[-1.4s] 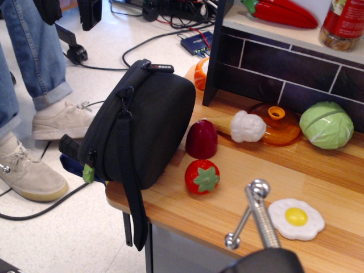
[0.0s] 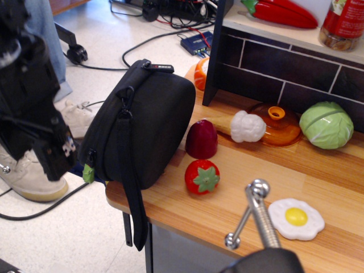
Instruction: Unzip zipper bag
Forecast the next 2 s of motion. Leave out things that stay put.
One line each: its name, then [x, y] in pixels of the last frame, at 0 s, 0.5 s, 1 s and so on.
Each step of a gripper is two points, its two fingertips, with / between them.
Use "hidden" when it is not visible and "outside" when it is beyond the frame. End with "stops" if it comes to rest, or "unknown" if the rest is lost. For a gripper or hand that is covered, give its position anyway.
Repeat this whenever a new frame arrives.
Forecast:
black robot gripper: [17, 159]/[54, 180] [52, 164]/[90, 184] [67, 177]/[97, 192] [79, 180]/[92, 185] [80, 168]/[92, 173]

